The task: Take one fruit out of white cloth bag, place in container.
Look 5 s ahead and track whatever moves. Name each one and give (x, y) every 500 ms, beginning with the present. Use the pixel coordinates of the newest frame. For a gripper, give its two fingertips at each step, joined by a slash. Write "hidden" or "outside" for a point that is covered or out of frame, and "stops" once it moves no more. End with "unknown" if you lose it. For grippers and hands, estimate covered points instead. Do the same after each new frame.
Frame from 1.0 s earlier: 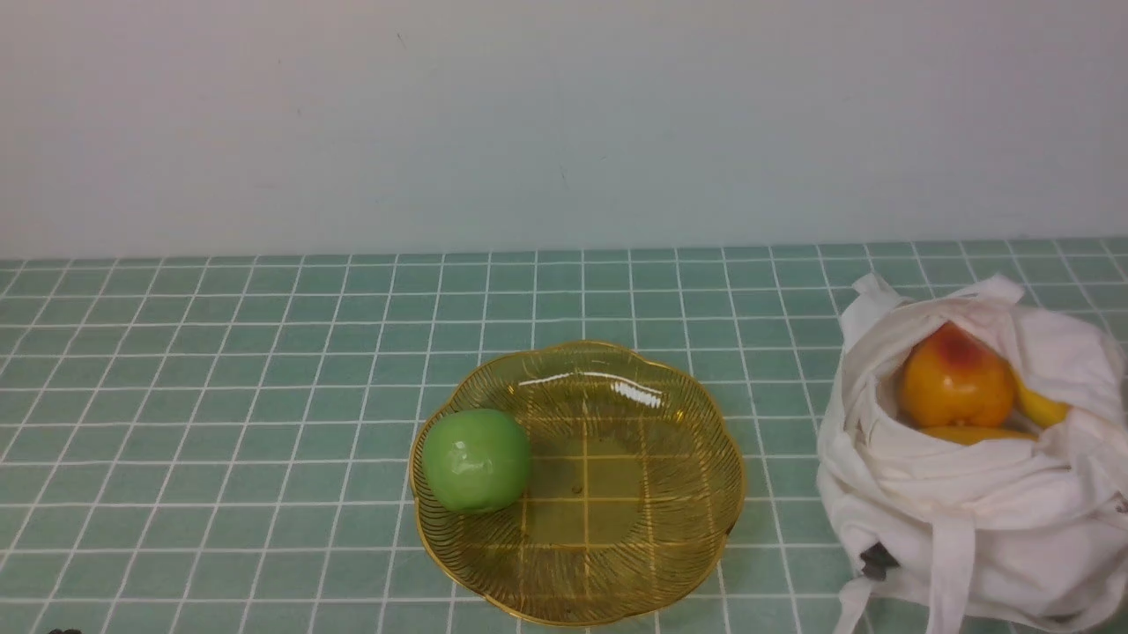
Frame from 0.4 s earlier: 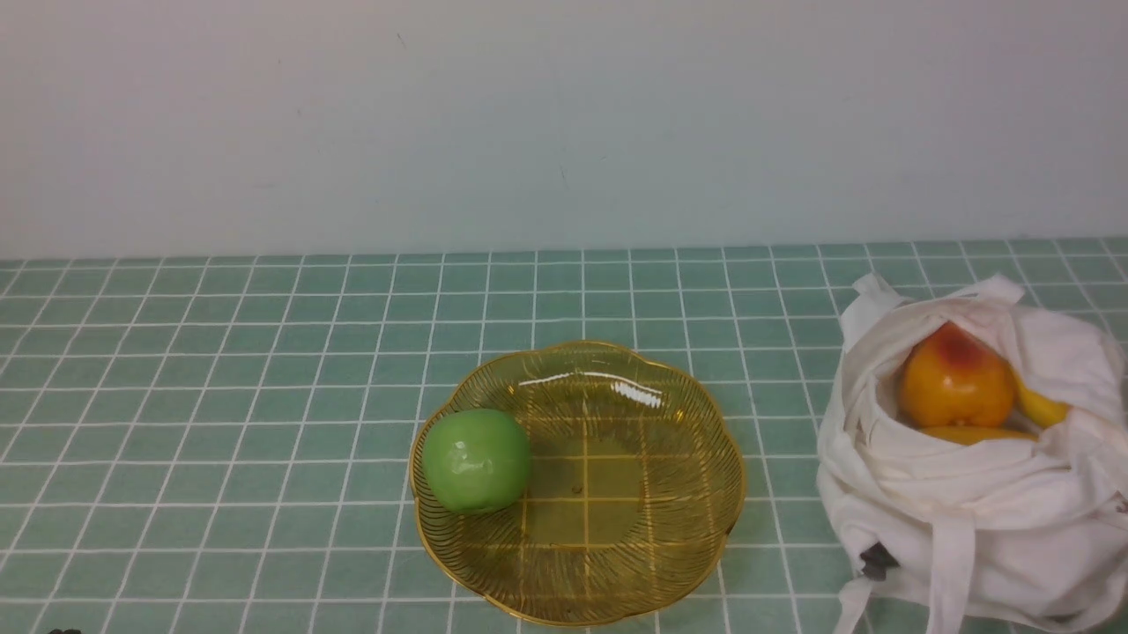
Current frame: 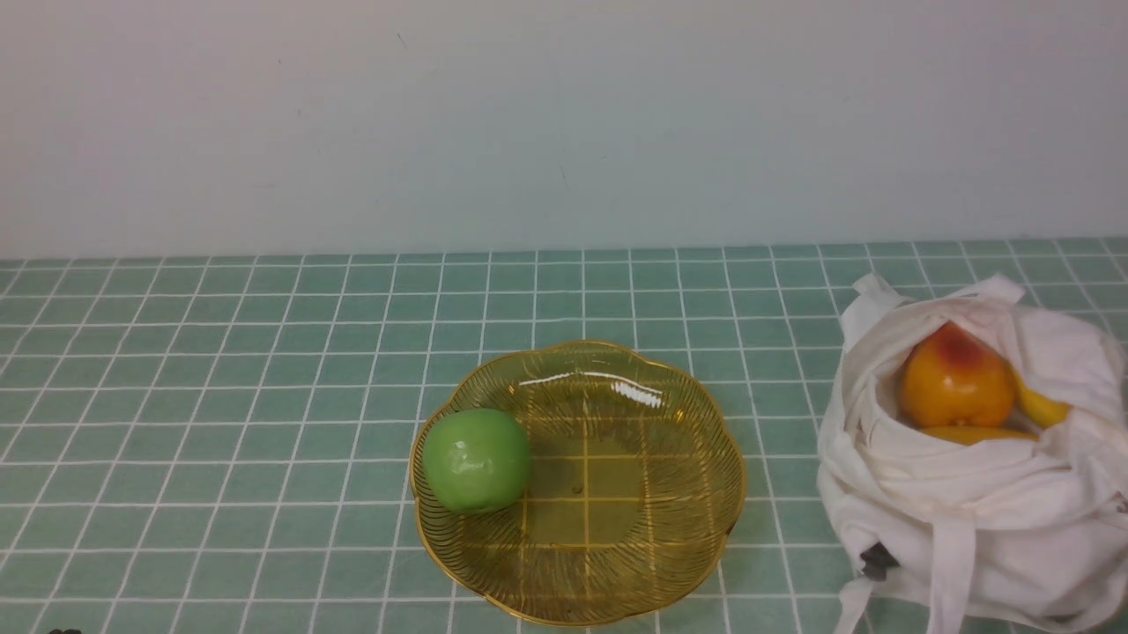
orange-red pear: (957, 382) (957, 382) (957, 382) (957, 382) (957, 382) (957, 382) (961, 368) (971, 375) (936, 336) (686, 388) (651, 433)
robot's right gripper: outside outside outside outside (970, 339)/(998, 333) (917, 391)/(1002, 367) (917, 370)/(994, 342) (933, 373)/(1014, 349) (908, 319)/(998, 309) (617, 408)/(685, 389) (583, 432)/(662, 413)

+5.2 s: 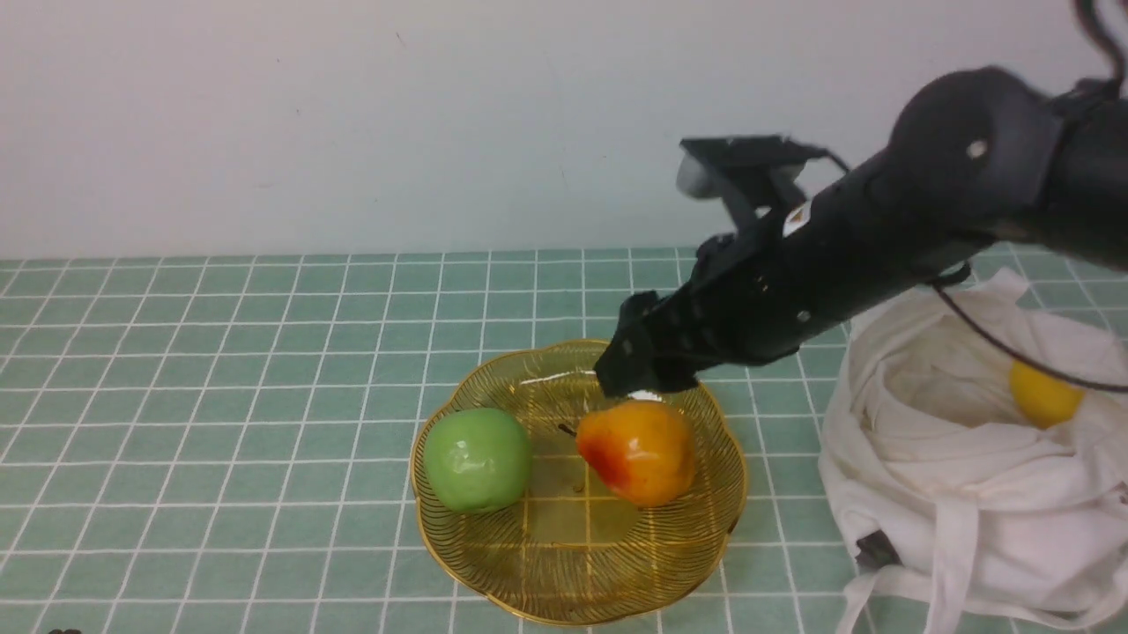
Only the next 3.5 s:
orange-red pear: (636, 451) (601, 386) (587, 387) stops
robot's right gripper: (610, 379)/(676, 357) (1093, 51)/(1094, 51) outside outside outside outside outside outside

